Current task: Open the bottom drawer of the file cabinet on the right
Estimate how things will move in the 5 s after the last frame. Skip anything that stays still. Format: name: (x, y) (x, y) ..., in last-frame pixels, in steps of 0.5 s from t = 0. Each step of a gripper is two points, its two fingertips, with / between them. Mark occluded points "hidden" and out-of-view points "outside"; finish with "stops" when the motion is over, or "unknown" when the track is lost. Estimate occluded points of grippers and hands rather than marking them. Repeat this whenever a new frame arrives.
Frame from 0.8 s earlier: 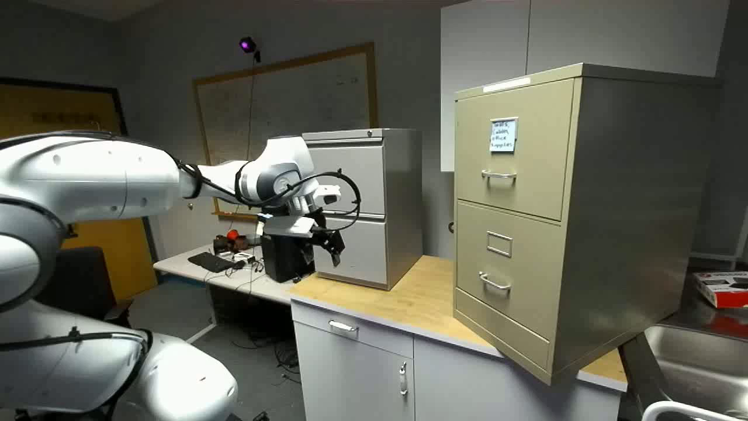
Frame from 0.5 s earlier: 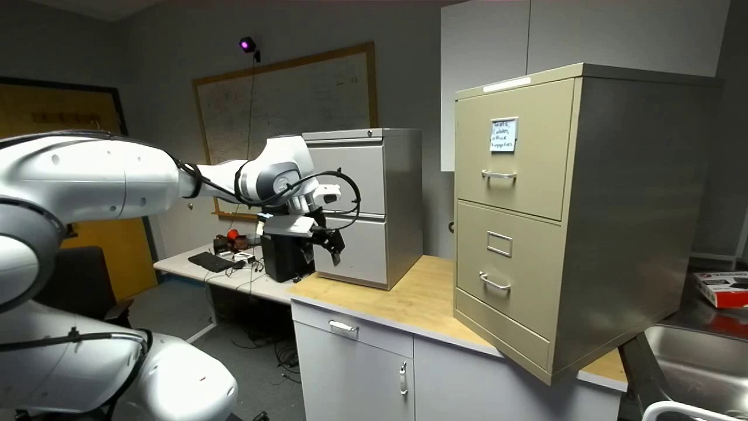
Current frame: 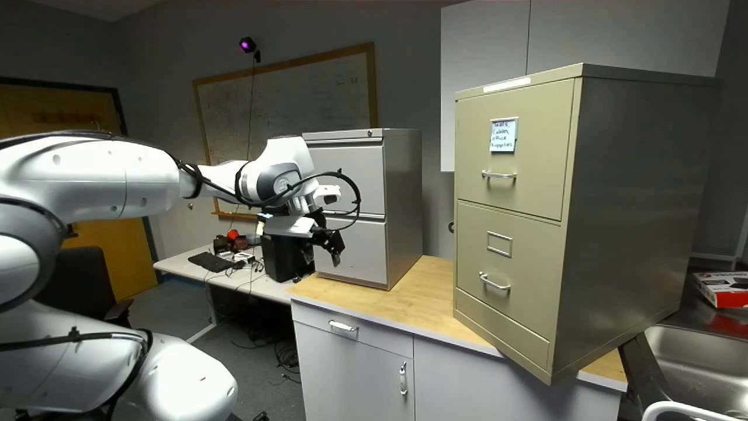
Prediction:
gripper: (338, 263)/(312, 259) (346, 261)/(322, 256) (373, 247)/(352, 238) (408, 248)/(390, 231) (432, 256)/(417, 233) (450, 279)/(439, 251) (466, 298)/(458, 269) (488, 301)/(481, 270) (492, 297)/(486, 267) (496, 304)/(492, 279) (494, 292)/(493, 280)

